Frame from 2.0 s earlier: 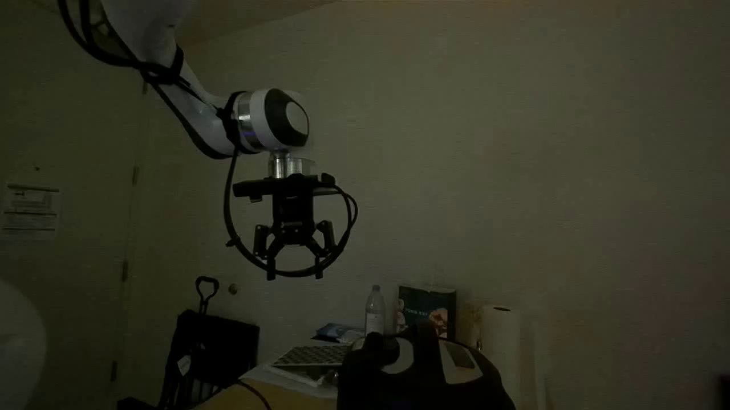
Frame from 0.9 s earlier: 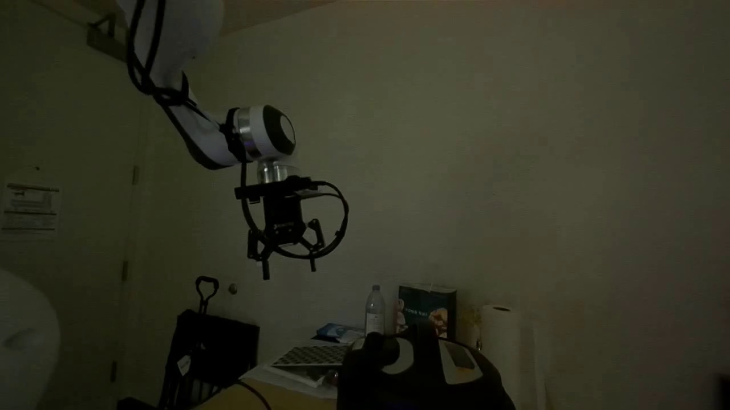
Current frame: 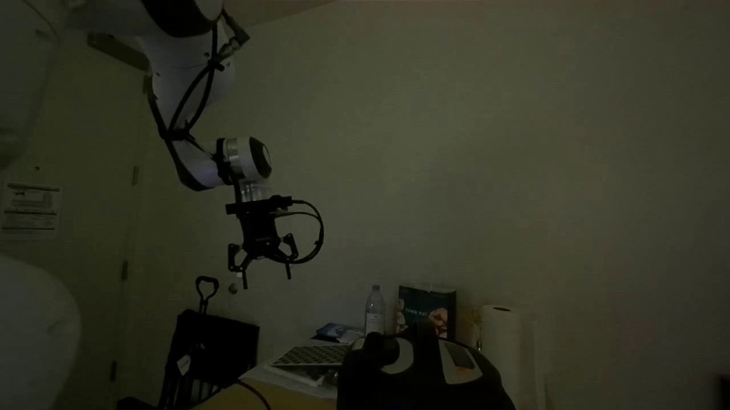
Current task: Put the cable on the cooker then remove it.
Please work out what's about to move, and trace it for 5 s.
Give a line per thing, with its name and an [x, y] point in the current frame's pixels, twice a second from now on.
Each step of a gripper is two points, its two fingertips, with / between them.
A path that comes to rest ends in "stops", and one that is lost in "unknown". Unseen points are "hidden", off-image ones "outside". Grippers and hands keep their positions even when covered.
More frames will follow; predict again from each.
gripper: [288, 280]/[248, 289] [249, 303]/[211, 313] [247, 306]/[209, 317] [247, 306]/[213, 318] [238, 316]/[208, 327] [230, 329]/[199, 341] [227, 357]/[197, 369] [224, 367]/[194, 381] [243, 383]/[213, 400] [242, 386]/[219, 399] [232, 388]/[224, 393]

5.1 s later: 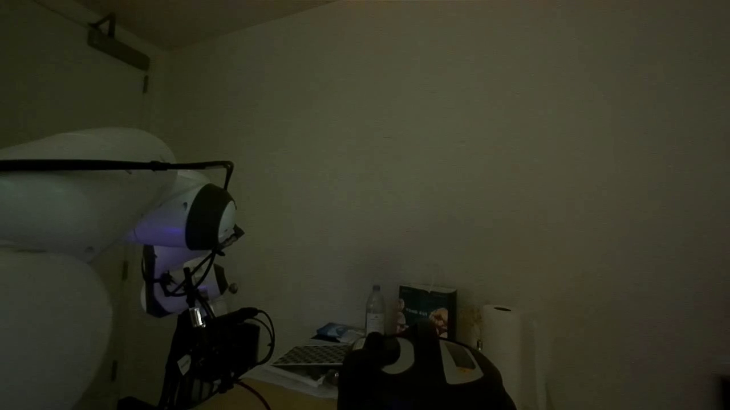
black power cable: [255, 394] [255, 394] [257, 389] [258, 384] [261, 380] [253, 389] [257, 388] [273, 385] [295, 376] [318, 358] [340, 339]
gripper: [230, 388]/[224, 392] [227, 386]/[224, 387] [222, 356]/[219, 358] [224, 363]/[221, 365] [237, 345]/[233, 347] [214, 365]/[210, 368] [222, 360]/[218, 363] [249, 358]/[247, 362] [260, 365]/[258, 369] [329, 298]/[328, 301] [343, 290]/[342, 294]

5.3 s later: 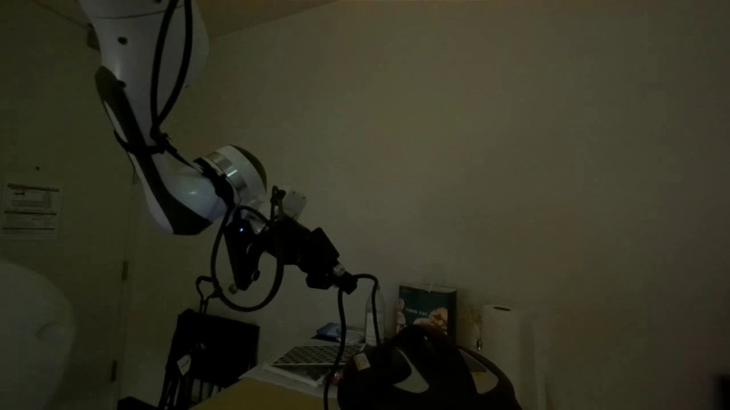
black power cable: [352, 329] [361, 322] [372, 317] [393, 318] [398, 320] [445, 321] [465, 329] [445, 335] [446, 335] [446, 338] [434, 354]
gripper: [354, 285]/[354, 288] [365, 271]/[366, 273] [374, 272]/[376, 275] [411, 284]/[413, 285] [406, 296]/[409, 297] [429, 301]/[433, 301] [438, 319]/[443, 319] [430, 324]/[433, 324] [440, 319]/[443, 319] [437, 321]/[440, 322] [424, 333]/[433, 333]

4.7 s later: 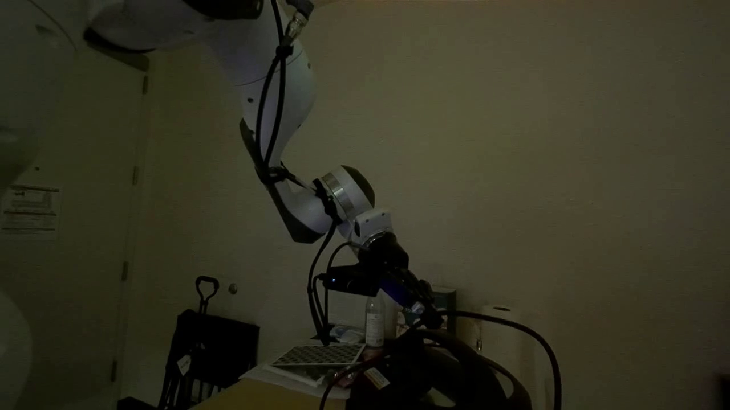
black power cable: [445, 341] [427, 363] stops
gripper: [436, 325]/[439, 325] [413, 332]/[428, 331] [407, 330]/[428, 330] [389, 328]/[416, 329] [370, 349]/[402, 355] [382, 356]/[406, 360] [395, 360]/[405, 361] [390, 325]/[391, 325] [378, 312]/[385, 311] [381, 333]/[409, 332] [378, 363]/[410, 362]

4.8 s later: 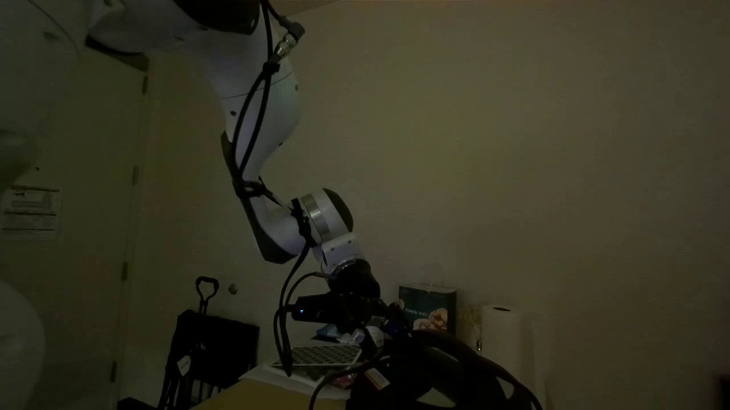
black power cable: [427, 363] [424, 363] [420, 362] [414, 349] [403, 334] [390, 324] [369, 319] [342, 326] [319, 340] [302, 355] [292, 367]
gripper: [375, 354]/[413, 354] [385, 364]/[404, 363] [390, 360]/[394, 360] [386, 350]/[389, 350] [353, 300]/[356, 299] [356, 299]/[359, 298] [307, 296]/[309, 295] [305, 299]/[307, 298] [278, 325]/[279, 325] [280, 329]/[281, 329] [270, 337]/[273, 335]

